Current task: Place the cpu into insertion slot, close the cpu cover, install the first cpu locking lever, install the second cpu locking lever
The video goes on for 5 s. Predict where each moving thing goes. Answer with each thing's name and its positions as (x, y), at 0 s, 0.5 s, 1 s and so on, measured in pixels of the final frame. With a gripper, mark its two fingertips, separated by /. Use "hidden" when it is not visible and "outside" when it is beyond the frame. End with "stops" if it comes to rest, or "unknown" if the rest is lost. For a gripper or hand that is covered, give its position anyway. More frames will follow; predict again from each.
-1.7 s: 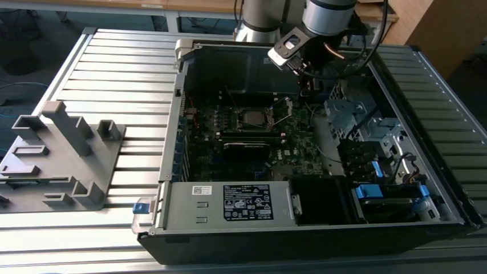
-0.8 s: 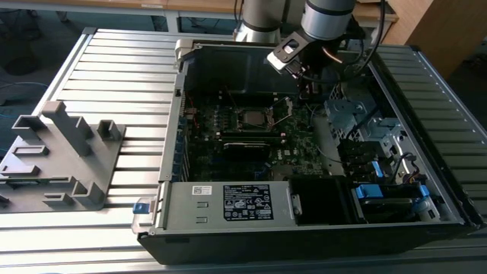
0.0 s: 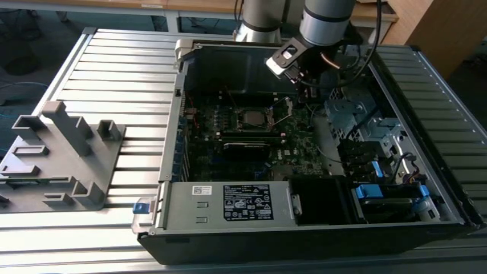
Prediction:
metal CPU socket cover: (281, 111) (281, 111) (281, 111) (281, 111) (281, 111) (281, 111) (281, 111) (281, 111) (277, 110) (271, 110) (263, 114)
gripper: (299, 106)/(299, 106) (299, 107)/(299, 107) (298, 108)/(298, 107) (298, 107)/(298, 106) (297, 106)/(297, 106) (297, 106)/(297, 106) (296, 106)/(296, 106) (295, 106)/(295, 106) (290, 106)/(290, 106) (282, 106)/(282, 106) (275, 106)/(275, 106)

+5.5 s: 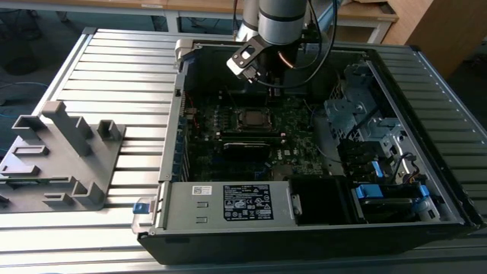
gripper: (272, 106)/(271, 106) (271, 106)/(271, 106) (271, 106)/(271, 106) (271, 106)/(271, 106) (267, 107)/(267, 106) (264, 107)/(264, 107) stops

